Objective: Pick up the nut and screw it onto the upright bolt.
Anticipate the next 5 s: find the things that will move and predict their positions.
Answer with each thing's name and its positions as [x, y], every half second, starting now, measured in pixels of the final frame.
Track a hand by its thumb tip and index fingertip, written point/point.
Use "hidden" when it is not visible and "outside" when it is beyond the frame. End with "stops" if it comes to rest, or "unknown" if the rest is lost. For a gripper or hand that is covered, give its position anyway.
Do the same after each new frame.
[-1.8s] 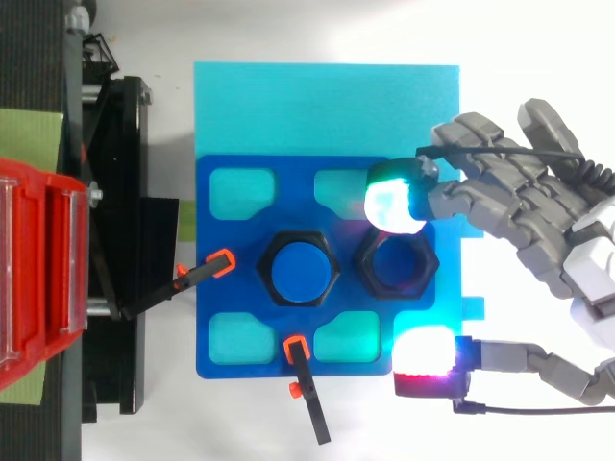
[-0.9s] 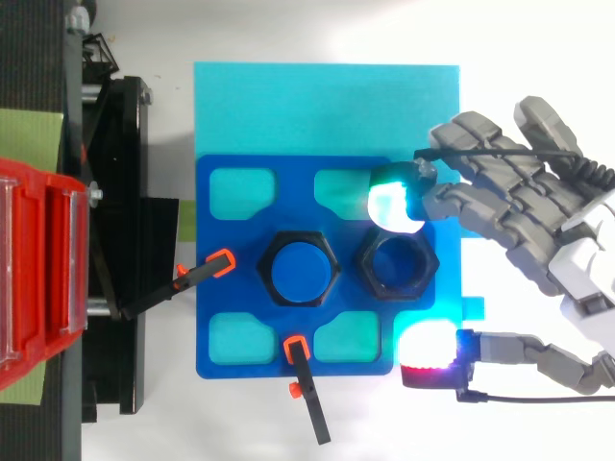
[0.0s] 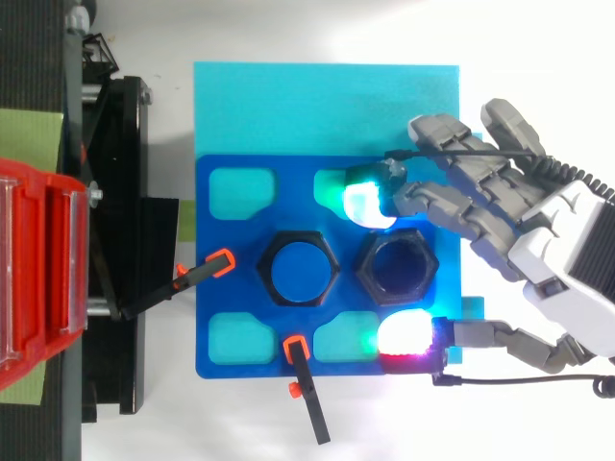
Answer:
black hex nut: [397, 267] [398, 268] [399, 269] [400, 267] [401, 261] [418, 244] [460, 218] [373, 236] [320, 274] [327, 264] [329, 257]
five-fingered robot hand: [401, 324]/[368, 211] [406, 325]/[374, 212] [412, 326]/[379, 214] [415, 321]/[382, 213] [416, 310]/[384, 207] [434, 299]/[405, 185] [478, 286]/[449, 147] [411, 319]/[343, 148] [355, 344]/[286, 198] [359, 328]/[294, 194] [361, 318]/[296, 191]

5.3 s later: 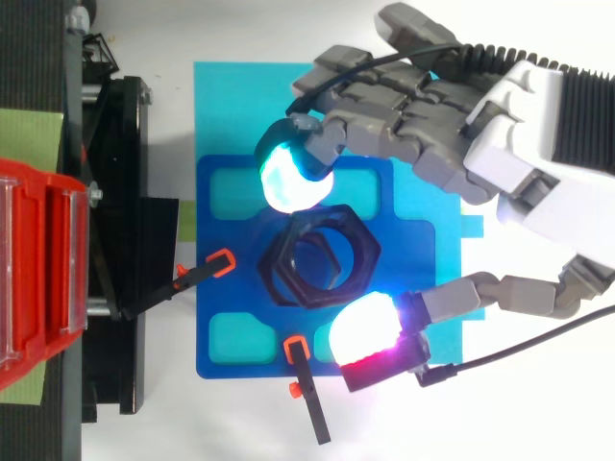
black hex nut: [328, 256] [308, 277] [309, 276] [310, 273] [311, 265] [311, 264] [311, 271] [311, 273] [310, 273] [304, 280] [303, 284]
five-fingered robot hand: [359, 317]/[294, 190] [343, 334]/[274, 210] [344, 333]/[274, 211] [344, 330]/[275, 210] [345, 322]/[276, 203] [346, 320]/[276, 201] [346, 326]/[275, 209] [348, 327]/[278, 213] [348, 327]/[276, 213] [344, 335]/[270, 219] [343, 338]/[268, 223]

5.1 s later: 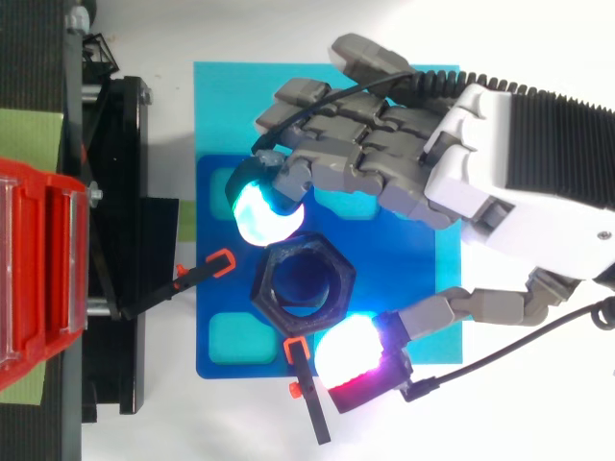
black hex nut: [303, 285] [303, 288] [303, 291] [304, 286] [305, 278] [307, 274] stops
five-fingered robot hand: [343, 339]/[267, 224] [343, 342]/[266, 228] [343, 346]/[266, 232] [343, 340]/[267, 226] [344, 331]/[268, 218] [345, 327]/[273, 214] [346, 323]/[275, 211] [348, 322]/[278, 210] [348, 322]/[278, 210] [348, 319]/[266, 203] [345, 332]/[259, 216]

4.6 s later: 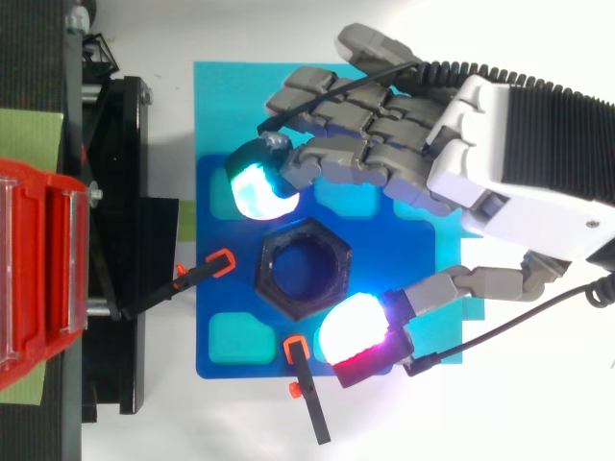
five-fingered robot hand: [348, 319]/[263, 201] [344, 336]/[258, 219] [340, 352]/[254, 238] [335, 369]/[249, 256] [340, 340]/[256, 233] [346, 300]/[277, 205] [345, 291]/[257, 185] [344, 307]/[227, 188] [347, 367]/[218, 252] [355, 359]/[233, 255] [361, 335]/[251, 239]

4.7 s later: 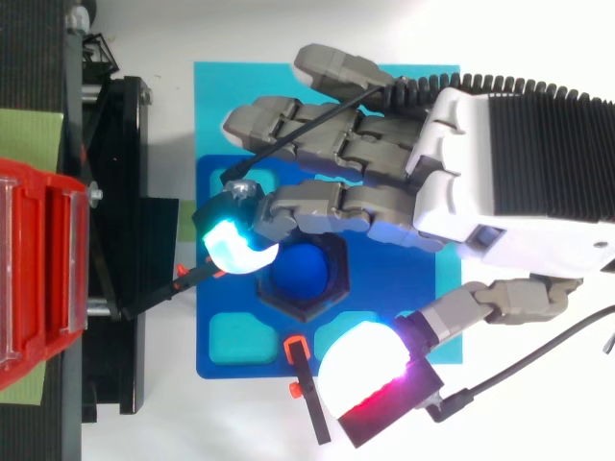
five-fingered robot hand: [357, 356]/[239, 255] [363, 322]/[259, 228] [368, 287]/[279, 200] [359, 293]/[267, 206] [340, 327]/[232, 233] [326, 355]/[207, 256] [330, 361]/[218, 264] [335, 342]/[230, 247] [340, 306]/[251, 218] [345, 270]/[277, 193] [339, 274]/[241, 187]

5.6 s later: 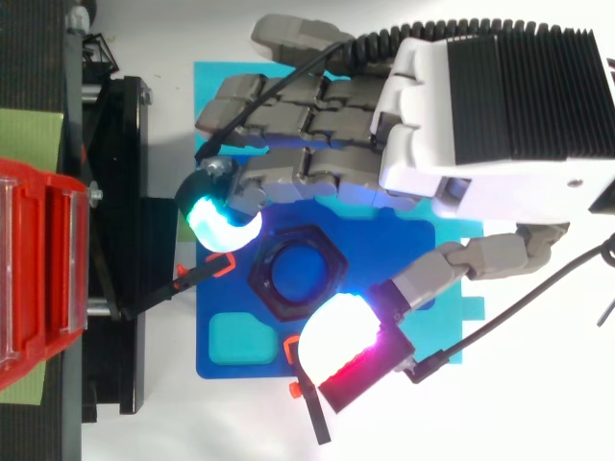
five-fingered robot hand: [333, 327]/[223, 233] [337, 316]/[244, 230] [342, 300]/[266, 221] [346, 268]/[279, 195] [338, 269]/[233, 185] [319, 338]/[208, 249] [324, 338]/[229, 254] [330, 315]/[254, 239] [335, 287]/[277, 219] [336, 276]/[257, 205] [335, 276]/[226, 198]

